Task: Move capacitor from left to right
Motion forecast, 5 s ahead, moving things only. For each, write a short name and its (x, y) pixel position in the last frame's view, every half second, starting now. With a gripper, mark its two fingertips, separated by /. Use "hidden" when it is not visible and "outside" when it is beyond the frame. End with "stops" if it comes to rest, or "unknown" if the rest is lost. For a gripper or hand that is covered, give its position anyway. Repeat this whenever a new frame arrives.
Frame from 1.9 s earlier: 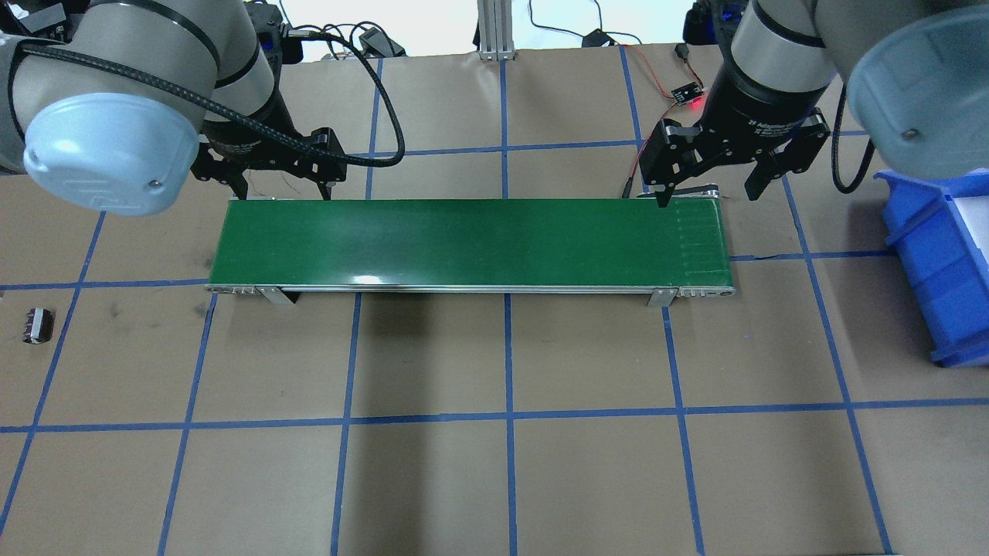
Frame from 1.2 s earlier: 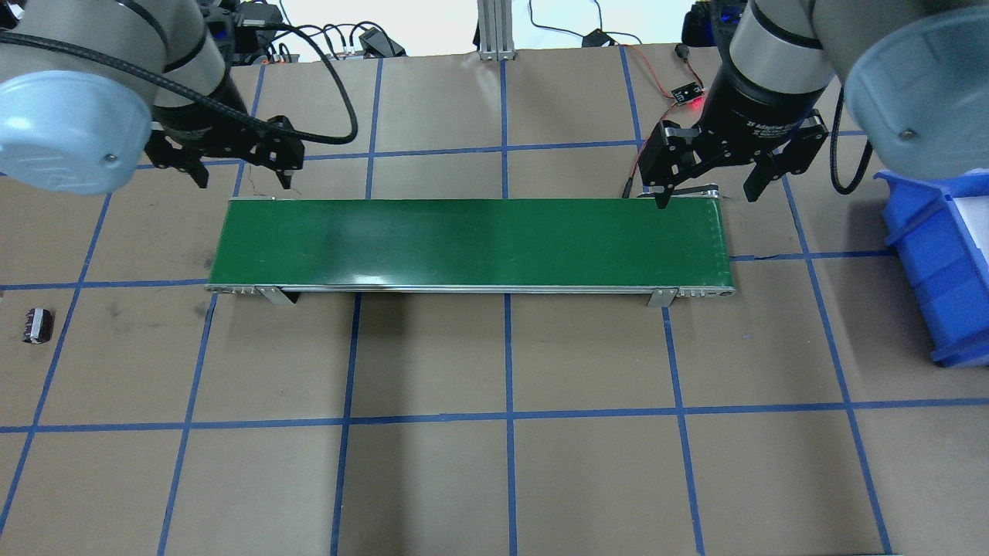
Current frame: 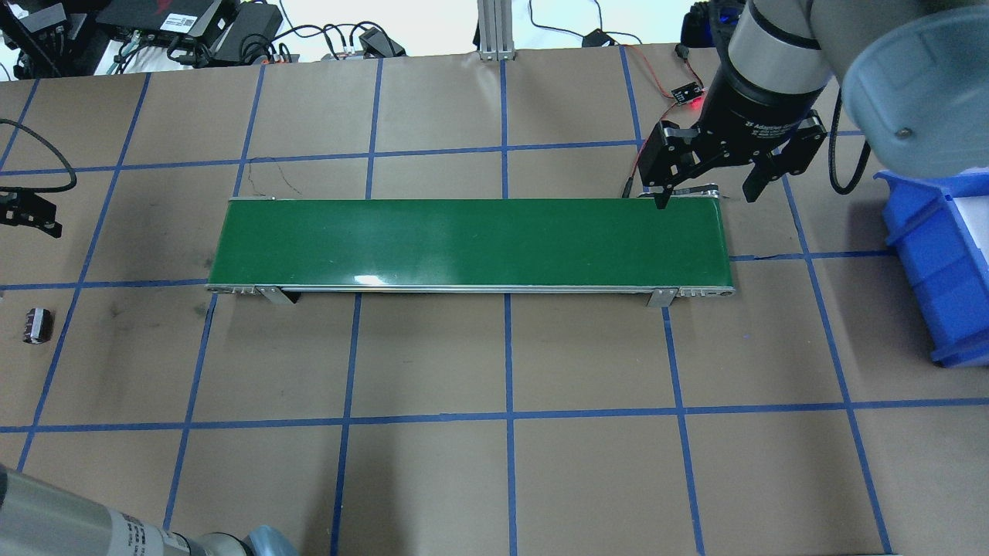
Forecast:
small black capacitor: (39, 326) (39, 326) (39, 326) (39, 326) (39, 326) (28, 318) (68, 263) (152, 223) (235, 217) (258, 228) (283, 230)
robot's left gripper: outside/(55, 232) (3, 285)/(58, 269) (11, 313)/(66, 293) (9, 338)/(67, 320) (3, 344)/(57, 328) (22, 341)/(44, 334) (36, 273)/(58, 270) (180, 213)/(200, 215) (235, 219)/(254, 222) (245, 234)/(264, 237) (228, 243)/(274, 242)

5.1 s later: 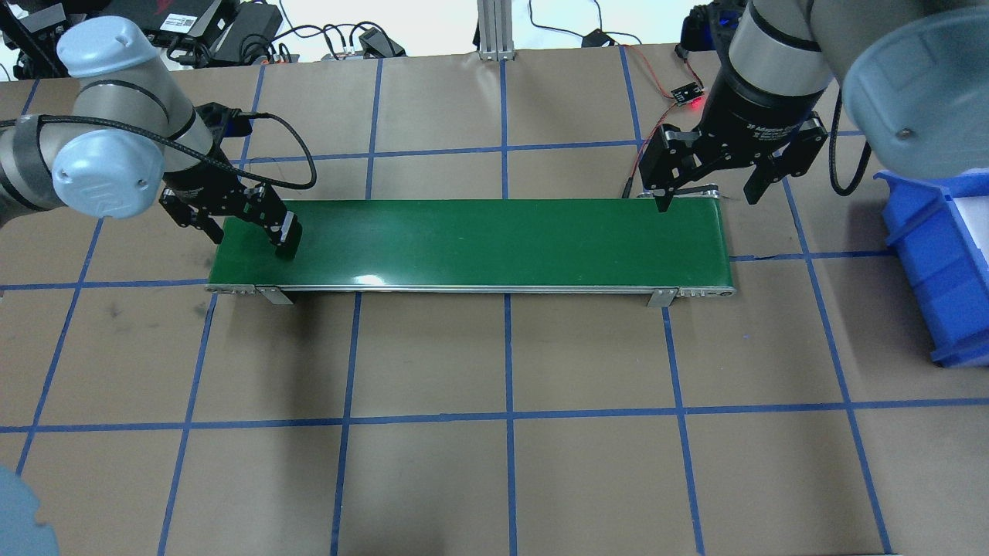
small black capacitor: (286, 230) (315, 230) (338, 230) (366, 230) (394, 229) (423, 230) (450, 230) (479, 229) (507, 229) (535, 229) (565, 229)
robot's left gripper: (224, 240)/(275, 239) (225, 209)/(293, 212) (240, 210)/(310, 215) (244, 214)/(313, 220) stops
robot's right gripper: (664, 204)/(744, 198) (664, 205)/(744, 198) (663, 204)/(743, 197) (664, 204)/(743, 197) (663, 204)/(742, 197) (647, 209)/(720, 204) (621, 221)/(682, 216) (634, 223)/(691, 219) (645, 223)/(700, 222) stops

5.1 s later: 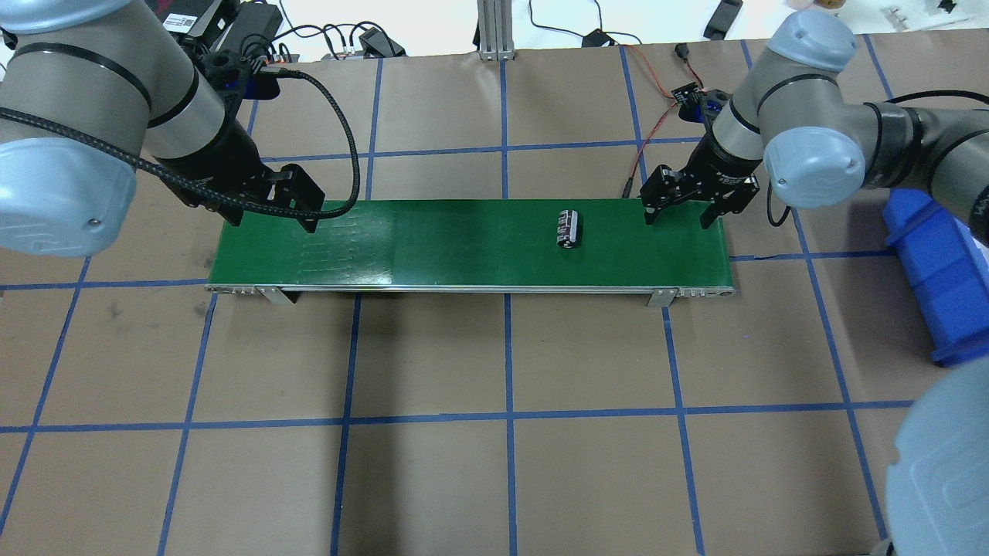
small black capacitor: (569, 229) (595, 229) (622, 229) (650, 229) (676, 229) (695, 229) (709, 217) (736, 180) (846, 157) hidden (986, 235)
robot's right gripper: (645, 225)/(696, 229) (638, 225)/(689, 237) (637, 223)/(689, 234) (637, 223)/(689, 235) (638, 225)/(691, 236) (668, 236)/(705, 240) (685, 236)/(706, 238) (712, 193)/(734, 193) (821, 162)/(844, 160) (971, 195)/outside (976, 248)/outside

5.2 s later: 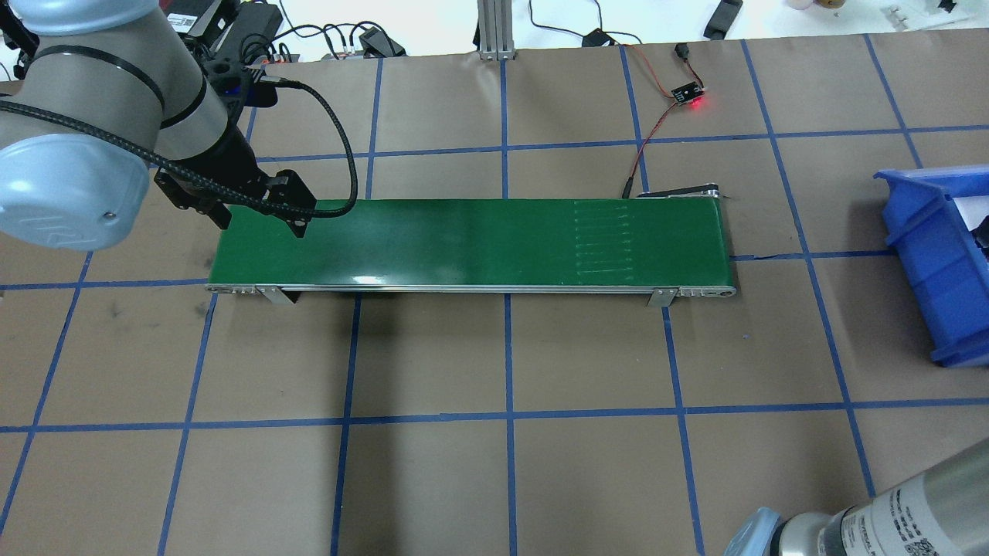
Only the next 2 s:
robot's right gripper: (966, 257)/(984, 252) (963, 251)/outside outside (929, 184)/outside (744, 150)/(823, 152)

